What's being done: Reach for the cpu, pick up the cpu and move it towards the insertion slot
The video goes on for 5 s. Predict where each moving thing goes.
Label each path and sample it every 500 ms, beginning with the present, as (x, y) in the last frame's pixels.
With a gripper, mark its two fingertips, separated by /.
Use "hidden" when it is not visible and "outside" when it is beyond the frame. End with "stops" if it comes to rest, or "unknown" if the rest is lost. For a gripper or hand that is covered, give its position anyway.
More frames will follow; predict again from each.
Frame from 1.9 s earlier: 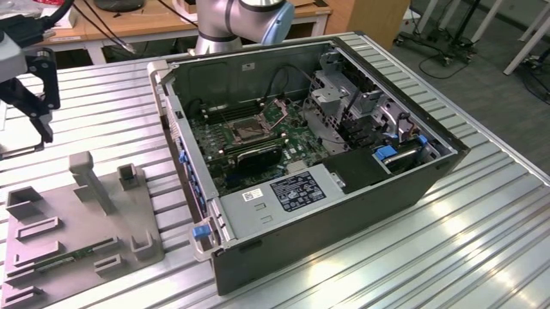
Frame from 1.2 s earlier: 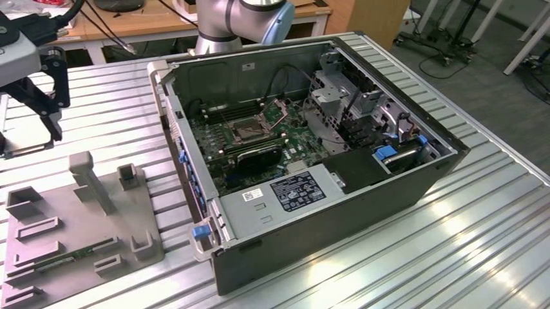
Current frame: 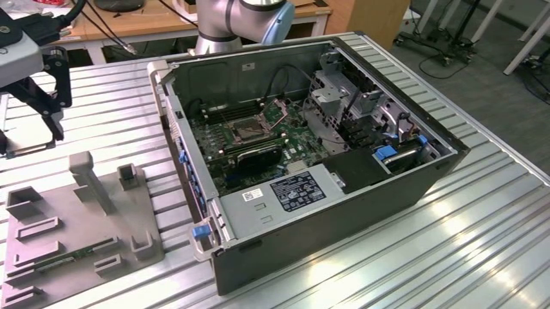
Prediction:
square silver CPU: (29, 138) (33, 137) (38, 136) (45, 135) (45, 134) (45, 133) (47, 132) (52, 131) (57, 130) (62, 129) (68, 127)
gripper: (59, 136)/(13, 147) (61, 135)/(16, 146) (68, 134)/(24, 145) (74, 133)/(29, 144) (74, 133)/(30, 143) (73, 130)/(29, 141) (75, 130)/(31, 141) (78, 129)/(34, 140) (83, 128)/(39, 139) (89, 127)/(46, 137) (95, 126)/(52, 136)

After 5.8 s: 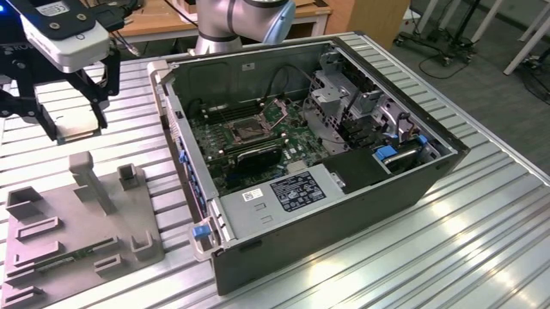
square silver CPU: (77, 125) (81, 124) (85, 123) (90, 122) (92, 122) (92, 122) (96, 121) (100, 121) (104, 120) (108, 119) (112, 118)
gripper: (102, 124)/(61, 134) (107, 123)/(66, 133) (112, 122)/(72, 132) (115, 122)/(75, 131) (116, 121)/(76, 131) (116, 121)/(76, 131) (118, 121)/(78, 131) (123, 120)/(84, 129) (128, 119)/(89, 128) (131, 118)/(93, 128) (135, 118)/(96, 127)

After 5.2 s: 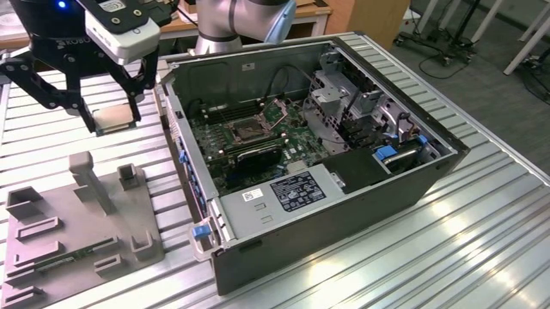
square silver CPU: (113, 118) (117, 117) (120, 117) (123, 116) (127, 115) (130, 114) (133, 114) (136, 113) (139, 113) (142, 112) (145, 111)
gripper: (136, 117)/(98, 127) (139, 117)/(101, 126) (142, 116)/(104, 125) (145, 116)/(107, 125) (148, 115)/(111, 124) (151, 114)/(114, 123) (153, 114)/(117, 123) (157, 113)/(121, 122) (158, 113)/(122, 122) (161, 112)/(126, 121) (165, 111)/(130, 120)

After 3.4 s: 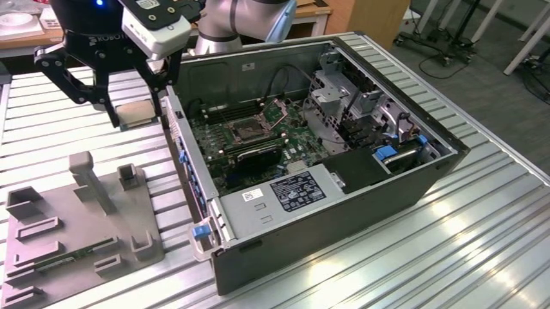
square silver CPU: (136, 113) (139, 113) (142, 112) (144, 111) (147, 111) (150, 110) (154, 110) (157, 109) (161, 108) (164, 108) (168, 107)
gripper: (157, 113)/(121, 122) (157, 113)/(121, 122) (160, 112)/(125, 121) (164, 111)/(129, 120) (167, 111)/(132, 119) (170, 110)/(135, 119) (173, 110)/(138, 118) (176, 109)/(142, 117) (179, 108)/(145, 117) (183, 108)/(149, 116) (186, 107)/(153, 115)

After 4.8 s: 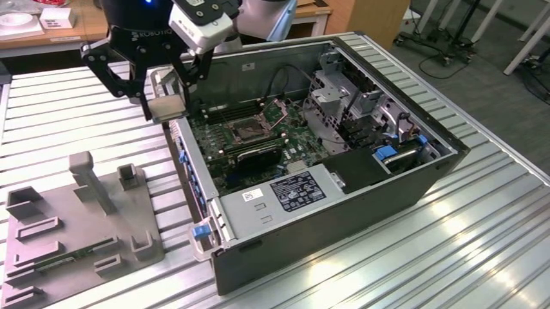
square silver CPU: (167, 107) (170, 107) (173, 106) (176, 105) (180, 105) (183, 104) (186, 104) (189, 103) (192, 102) (195, 102) (198, 101)
gripper: (185, 107)/(151, 116) (188, 107)/(155, 115) (191, 106)/(158, 114) (194, 106)/(162, 114) (197, 105)/(165, 113) (200, 104)/(168, 112) (203, 104)/(171, 112) (205, 103)/(174, 111) (208, 103)/(177, 111) (211, 102)/(180, 110) (214, 102)/(183, 109)

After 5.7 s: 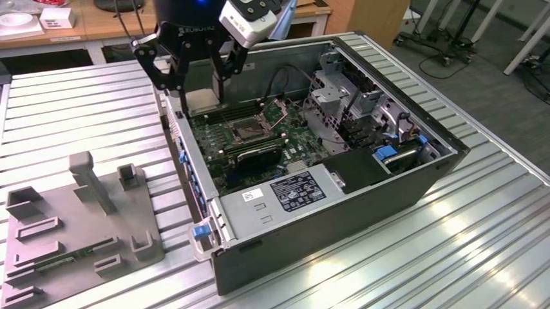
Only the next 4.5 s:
square silver CPU: (202, 100) (205, 100) (207, 100) (210, 99) (213, 98) (216, 97) (219, 97) stops
gripper: (217, 101)/(187, 109) (220, 101)/(190, 108) (223, 100)/(193, 108) (225, 100)/(195, 107) (228, 99)/(198, 106) (230, 99)/(201, 106) (233, 98)/(204, 105) stops

